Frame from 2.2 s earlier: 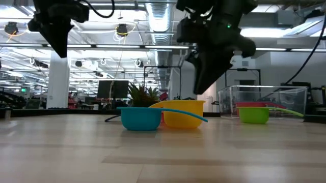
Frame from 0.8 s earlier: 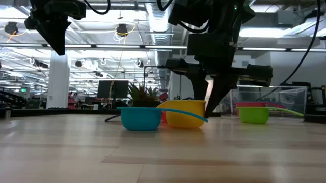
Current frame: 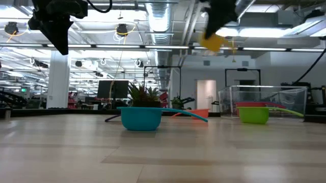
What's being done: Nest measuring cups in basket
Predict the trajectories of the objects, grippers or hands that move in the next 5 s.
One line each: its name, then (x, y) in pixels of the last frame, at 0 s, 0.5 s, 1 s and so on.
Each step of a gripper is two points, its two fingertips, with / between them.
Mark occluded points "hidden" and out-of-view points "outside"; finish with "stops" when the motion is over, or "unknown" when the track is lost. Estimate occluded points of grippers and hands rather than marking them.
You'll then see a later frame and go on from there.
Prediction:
yellow measuring cup: (213, 42) (243, 69) (253, 85) (257, 90) (258, 94) (253, 97) (253, 102) (253, 107) stops
robot's left gripper: (66, 55)/(66, 55) (67, 54)/(67, 54) (67, 54)/(67, 54) (68, 54)/(68, 54) (68, 54)/(68, 54) (68, 54)/(68, 54) (68, 54)/(68, 54) (69, 54)/(69, 54) (76, 53)/(76, 53) (79, 52)/(79, 52) (79, 52)/(79, 52)
robot's right gripper: (204, 39)/(205, 39) (231, 69)/(232, 69) (241, 88)/(242, 88) (244, 90)/(245, 90) (242, 97)/(242, 97) (238, 97)/(242, 97) (241, 97)/(249, 95) (232, 76)/(240, 76) (224, 38)/(230, 43) (250, 67)/(255, 67) (247, 83)/(251, 81)

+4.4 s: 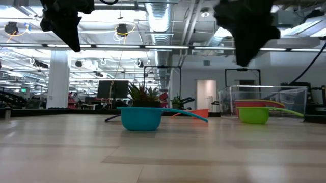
robot's left gripper: (79, 52)/(79, 52) (79, 52)/(79, 52) (82, 51)/(82, 51) (82, 51)/(82, 51) (82, 51)/(82, 51) (83, 50)/(83, 50) (83, 50)/(83, 50) (85, 49)/(85, 49) stops
robot's right gripper: (240, 65)/(245, 66) (250, 77)/(253, 75) (199, 80)/(203, 84) (167, 60)/(172, 66) (198, 75)/(203, 79) (190, 37)/(194, 44) (214, 44)/(217, 47) (256, 41)/(259, 42) (246, 66)/(249, 68) (251, 93)/(252, 93) (256, 102)/(257, 102)

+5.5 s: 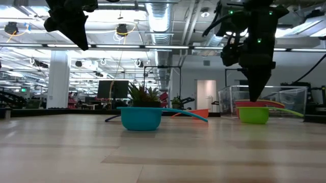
green measuring cup: (257, 114) (257, 114) (257, 114) (257, 114) (257, 114) (251, 92) (243, 64) (237, 44) (238, 55) (238, 65) (246, 78)
robot's right gripper: (253, 102)/(254, 101) (252, 102)/(253, 101) (251, 102)/(252, 101) (255, 111)/(257, 108) (260, 122)/(261, 118) (255, 122)/(256, 119) (251, 110)/(251, 110) (236, 40)/(236, 39) (241, 46)/(240, 46) (241, 63)/(241, 63) (248, 83)/(248, 83)

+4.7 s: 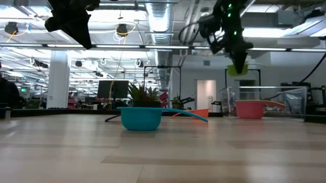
green measuring cup: (238, 70) (252, 83) (250, 85) (253, 93) (253, 94) (253, 98) (253, 104) stops
robot's left gripper: (90, 49)/(90, 49) (90, 49)/(90, 49) (90, 49)/(90, 49) (90, 49)/(90, 49) (90, 49)/(90, 49) (90, 49)/(90, 49) (90, 49)/(90, 49) (91, 48)/(91, 48) (91, 48)/(91, 48) (91, 48)/(91, 48) (128, 48)/(128, 48)
robot's right gripper: (241, 73)/(241, 73) (257, 86)/(257, 86) (255, 89)/(255, 89) (260, 95)/(259, 95) (261, 95)/(259, 96) (261, 95)/(258, 95) (260, 95)/(258, 94) (258, 85)/(257, 84) (237, 39)/(239, 40) (208, 11)/(210, 14) (226, 24)/(228, 26)

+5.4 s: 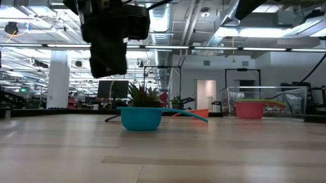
teal measuring cup: (146, 118) (146, 118) (146, 118) (146, 118) (144, 118) (138, 117) (149, 100) (183, 67) (202, 50) (241, 70) (240, 89)
robot's left gripper: (124, 73)/(124, 72) (139, 71)/(133, 66) (135, 92)/(128, 90) (136, 98)/(127, 99) (129, 103)/(119, 104) (126, 119)/(117, 122) (128, 123)/(126, 123) (186, 69)/(186, 69) (210, 50)/(210, 50) (250, 69)/(250, 69) (250, 91)/(250, 91)
robot's right gripper: (237, 18)/(239, 20) (246, 24)/(247, 25) (247, 25)/(248, 26) (246, 25)/(248, 25) (247, 25)/(249, 26) (248, 25)/(249, 26) (249, 25)/(250, 26) outside outside stops

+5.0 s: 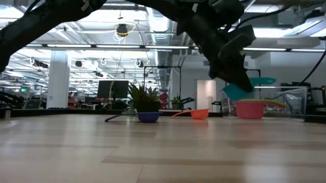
teal measuring cup: (240, 89) (241, 105) (240, 116) stops
purple measuring cup: (145, 117) (145, 117) (145, 117) (145, 117) (145, 117) (145, 117) (148, 117) (150, 117) (152, 118) (154, 119) (155, 120)
robot's left gripper: (250, 91)/(250, 91) (244, 111)/(245, 111) (242, 99)/(248, 96) (160, 76)/(160, 76) (123, 74)/(123, 74) (122, 106)/(122, 106) (121, 111)/(121, 111) (124, 113)/(124, 113) (145, 101)/(145, 101) (122, 122)/(122, 122) (136, 103)/(136, 103)

